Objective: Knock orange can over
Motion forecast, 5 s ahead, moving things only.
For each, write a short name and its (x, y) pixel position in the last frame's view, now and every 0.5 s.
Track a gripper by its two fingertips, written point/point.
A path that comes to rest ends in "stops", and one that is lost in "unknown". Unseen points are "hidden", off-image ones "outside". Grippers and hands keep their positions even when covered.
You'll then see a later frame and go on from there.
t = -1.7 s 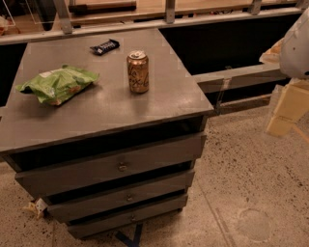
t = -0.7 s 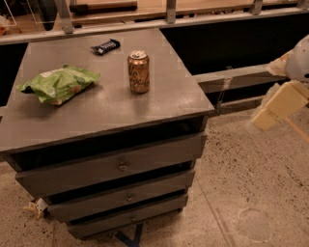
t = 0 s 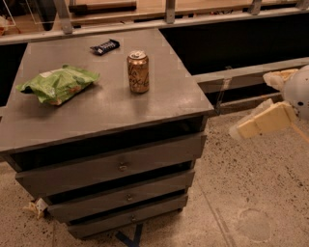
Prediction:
robot gripper: (231, 134)/(264, 76) (217, 126)/(259, 74) (211, 122)/(255, 73) (204, 120)/(249, 72) (191, 115)/(235, 71) (180, 109)/(221, 65) (170, 104)/(206, 62) (162, 101)/(195, 60) (157, 99)/(189, 61) (151, 96)/(182, 61) (143, 91)/(173, 58)

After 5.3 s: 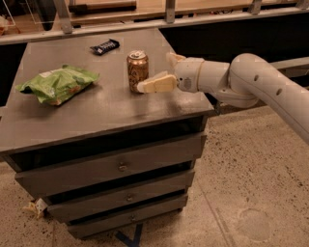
orange soda can: (138, 72) (138, 72) (137, 73) (135, 73) (133, 70) (141, 61) (151, 53) (154, 48) (156, 44) (157, 51) (157, 58)
robot gripper: (138, 87)/(167, 55) (128, 86)/(157, 54) (124, 85)/(147, 58) (122, 83)/(137, 65) (120, 78)/(132, 64) (129, 70)/(140, 52) (141, 65)/(149, 41) (145, 63)/(150, 35) (149, 61)/(150, 30) (153, 69)/(149, 36) (156, 77)/(149, 42)

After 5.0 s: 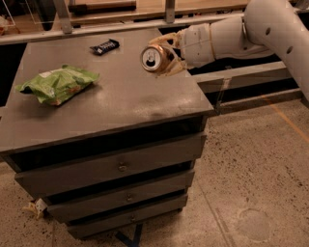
orange soda can: (157, 58) (153, 70) (148, 76) (147, 79) (146, 82) (146, 84) stops
robot gripper: (156, 77)/(149, 42) (151, 86)/(142, 53) (148, 91)/(138, 59) (148, 95)/(135, 64) (148, 97)/(134, 68) (148, 99)/(134, 70) (149, 101)/(134, 73) stops

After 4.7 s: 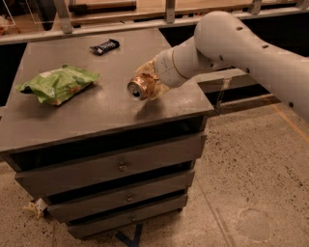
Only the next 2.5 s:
orange soda can: (144, 84) (143, 86) (132, 86) (117, 85) (105, 80) (105, 80)
robot gripper: (149, 100)/(135, 72) (148, 102)/(133, 73) (152, 107)/(129, 64) (157, 112)/(127, 54) (158, 112)/(128, 54) (158, 102)/(143, 35)

